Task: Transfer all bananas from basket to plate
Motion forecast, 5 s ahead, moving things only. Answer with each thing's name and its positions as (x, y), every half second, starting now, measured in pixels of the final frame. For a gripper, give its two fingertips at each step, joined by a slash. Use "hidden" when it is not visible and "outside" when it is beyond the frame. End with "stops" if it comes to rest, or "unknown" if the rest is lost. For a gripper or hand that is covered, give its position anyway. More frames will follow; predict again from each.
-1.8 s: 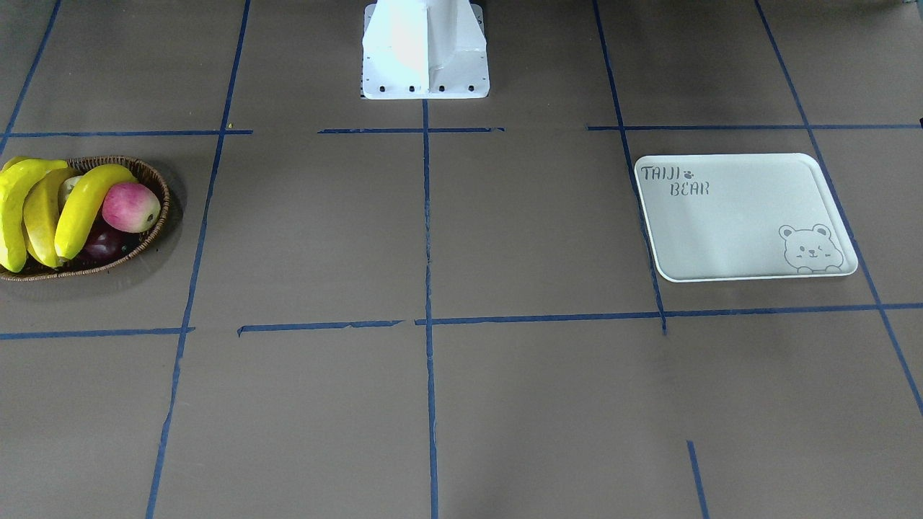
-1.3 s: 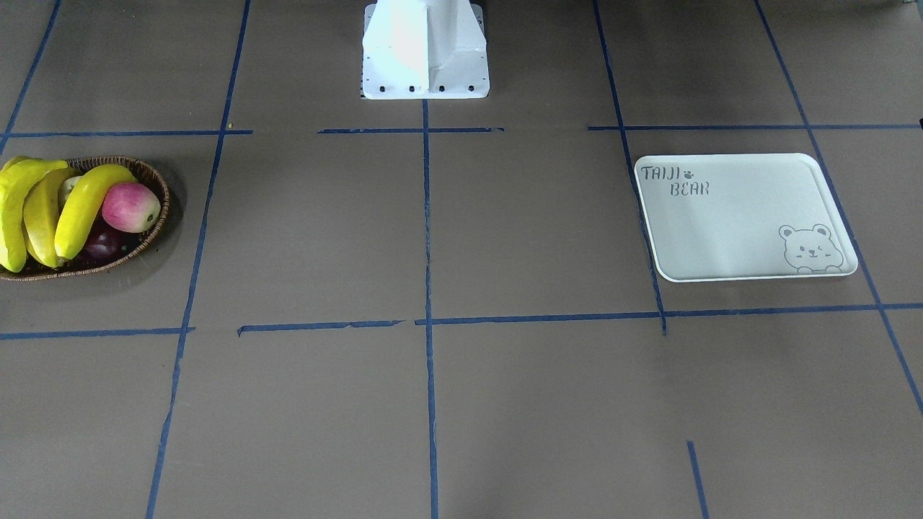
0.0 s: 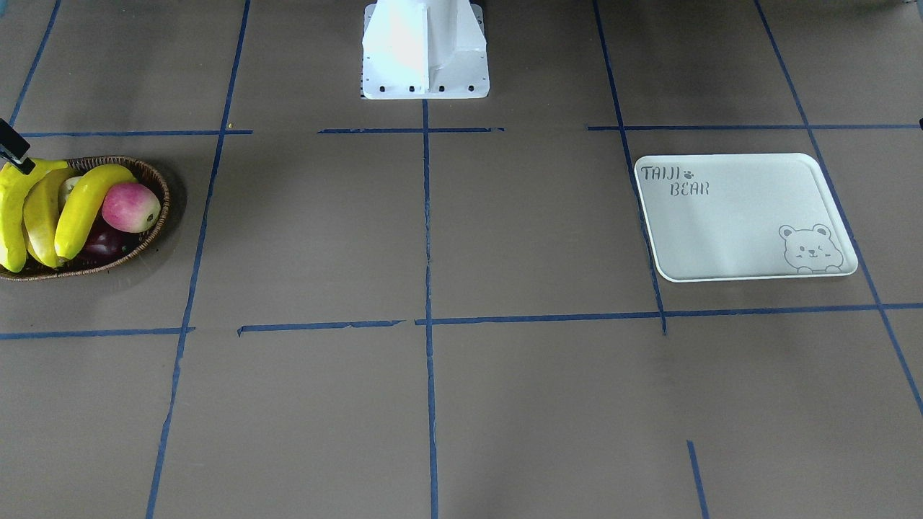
long yellow banana: (19, 208) (19, 208) (18, 211) (17, 216) (41, 215) (67, 213) (135, 208) (259, 196) (349, 184) (422, 172) (454, 159)
robot's left gripper: outside outside outside outside outside/(922, 129) outside outside/(921, 178) (873, 201)/(822, 190) (766, 199)/(728, 197) (642, 173)/(615, 183) (543, 154)/(512, 166)
robot's right gripper: (30, 170)/outside (42, 184)/(0, 176) (48, 191)/(13, 184) (41, 190)/(21, 186) (26, 179)/(4, 177) (48, 177)/(24, 181) (138, 169)/(116, 178) (271, 157)/(252, 168) (370, 148)/(351, 159) (431, 129)/(414, 141) (466, 121)/(449, 133)

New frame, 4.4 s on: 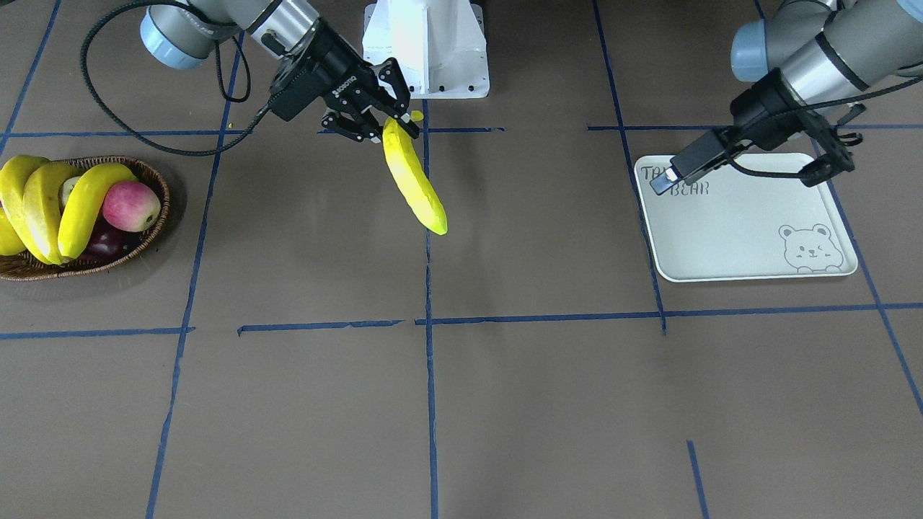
long yellow banana: (412, 176) (444, 163) (476, 150) (494, 143) (496, 143) (496, 141) (572, 158) (652, 177) (732, 195) (800, 207) (815, 222)
robot's left gripper: (683, 183)/(655, 191) (556, 155)/(525, 167) (527, 157)/(494, 168) (509, 156)/(476, 166) (500, 158)/(475, 166) (493, 162)/(481, 166) (512, 171)/(501, 175) (615, 204)/(607, 211) (729, 216)/(721, 223) (809, 228)/(799, 235) (834, 231)/(819, 242)
robot's right gripper: (415, 136)/(398, 148) (459, 122)/(442, 134) (487, 110)/(470, 122) (495, 104)/(478, 118) (496, 106)/(479, 120) (505, 89)/(470, 119) (490, 88)/(446, 124) (427, 120)/(376, 140) (357, 150)/(302, 164) (327, 155)/(270, 171) (327, 153)/(271, 169)

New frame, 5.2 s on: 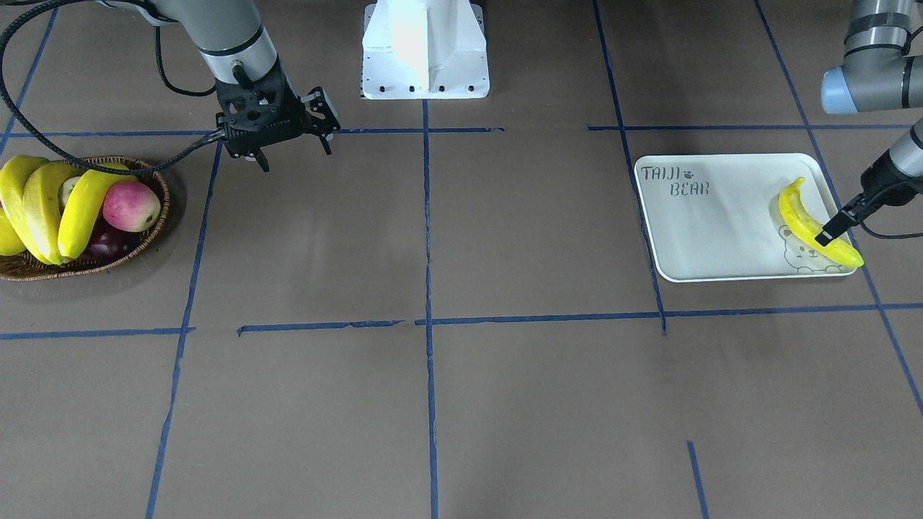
curved yellow banana: (87, 205) (87, 205) (87, 205) (87, 205) (87, 205) (87, 205) (85, 204) (83, 204) (81, 202) (102, 198) (141, 193)
robot's left gripper: (839, 228)/(819, 242) (830, 214)/(803, 228) (825, 212)/(797, 224) (825, 211)/(797, 223) (824, 211)/(796, 222) (824, 210)/(796, 221) (824, 210)/(796, 221) (824, 210)/(796, 221) (824, 210)/(796, 221) (824, 210)/(796, 221) (813, 211)/(784, 215)
robot's right gripper: (326, 151)/(270, 167) (284, 141)/(226, 157) (182, 137)/(119, 149) (113, 149)/(49, 156) (112, 186)/(68, 183) (113, 187)/(71, 184) (109, 184)/(68, 180) (113, 183)/(78, 180) (112, 182)/(82, 180) (114, 171)/(90, 170) (123, 149)/(99, 151)

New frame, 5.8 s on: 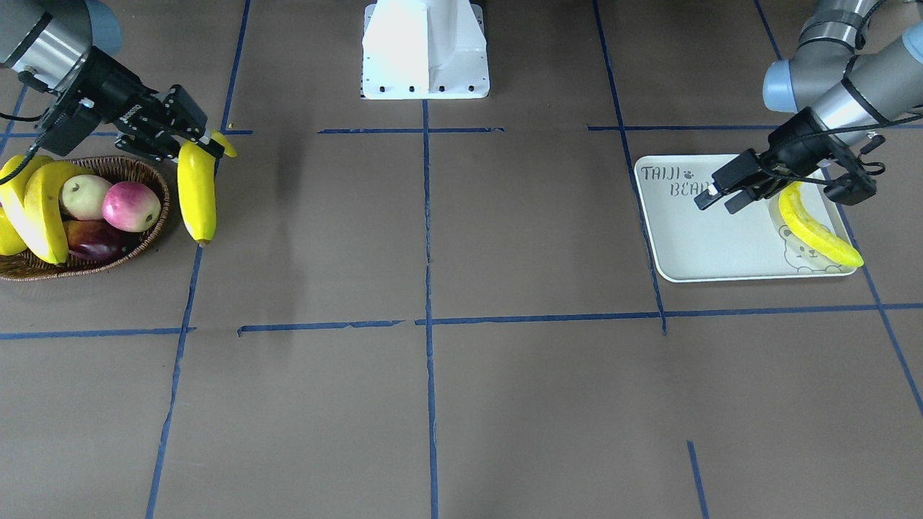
curved yellow banana: (199, 186) (317, 171) (374, 163) (421, 156) (466, 150) (467, 149) (479, 152) (491, 156) (596, 190) (703, 225) (756, 225)
robot's left gripper: (725, 211)/(696, 207) (638, 202)/(610, 198) (558, 183)/(524, 171) (500, 172)/(464, 155) (480, 164)/(445, 148) (464, 162)/(449, 156) (464, 161)/(450, 156) (487, 174)/(473, 170) (602, 222)/(591, 225) (710, 243)/(703, 252) (780, 239)/(772, 249)
robot's right gripper: (222, 155)/(206, 167) (337, 137)/(322, 151) (428, 133)/(413, 148) (471, 122)/(456, 138) (481, 114)/(465, 131) (482, 113)/(467, 129) (489, 96)/(458, 131) (467, 101)/(432, 135) (411, 143)/(368, 164) (361, 161)/(311, 175) (343, 156)/(293, 168)

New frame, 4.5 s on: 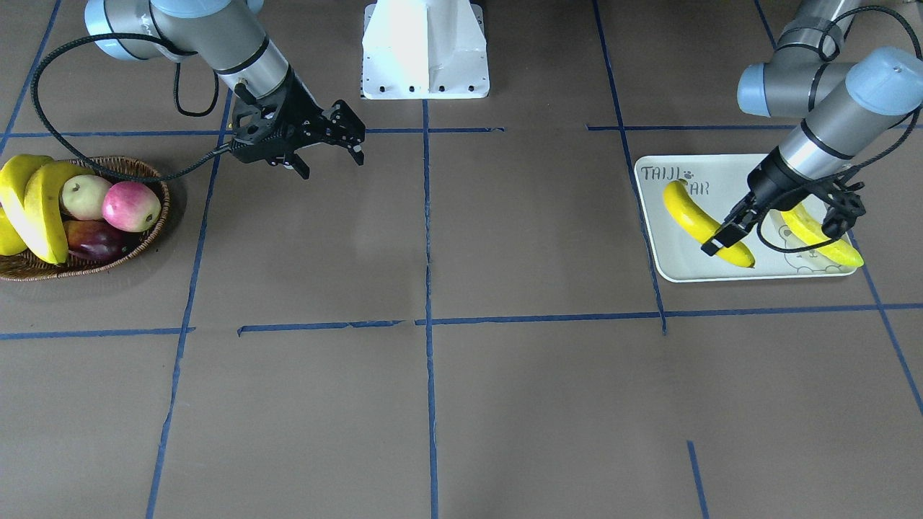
curved yellow banana: (702, 225) (756, 225) (793, 227) (790, 234) stops
robot's left gripper: (710, 243)/(703, 252) (780, 239)/(772, 249) (809, 242)/(801, 252) (818, 233)/(802, 254) (798, 211)/(774, 229) (741, 196)/(712, 208) (730, 192)/(700, 202) stops
robot's right gripper: (361, 161)/(312, 175) (343, 156)/(293, 168) (346, 155)/(295, 167) (342, 156)/(292, 168) (279, 155)/(227, 167) (156, 137)/(98, 154) (59, 121)/outside (29, 133)/outside (22, 160)/outside (27, 167)/outside (32, 169)/outside

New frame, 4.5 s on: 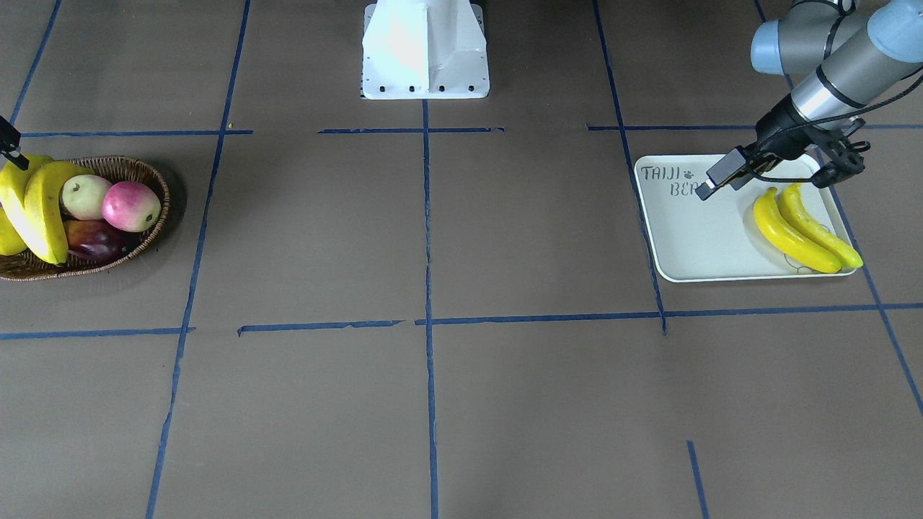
thick yellow banana: (20, 206) (20, 206) (21, 207) (22, 209) (23, 211) (18, 215) (9, 221) (37, 222) (178, 212) (319, 202) (391, 186)
robot's left gripper: (730, 188)/(699, 197) (730, 188)/(699, 197) (730, 188)/(699, 197) (730, 188)/(699, 197) (729, 188)/(699, 197) (728, 187)/(697, 196) (725, 187)/(694, 196) (720, 187)/(689, 195) (669, 189)/(634, 187) (577, 175)/(540, 171) (525, 166)/(490, 170)
robot's right gripper: (27, 167)/outside (32, 169)/outside (38, 172)/(7, 182) (41, 174)/(15, 183) (40, 177)/(21, 184) (28, 178)/(8, 185) (4, 169)/outside (28, 178)/(3, 184) (184, 185)/(162, 195) (330, 163)/(311, 174) (420, 151)/(402, 163)

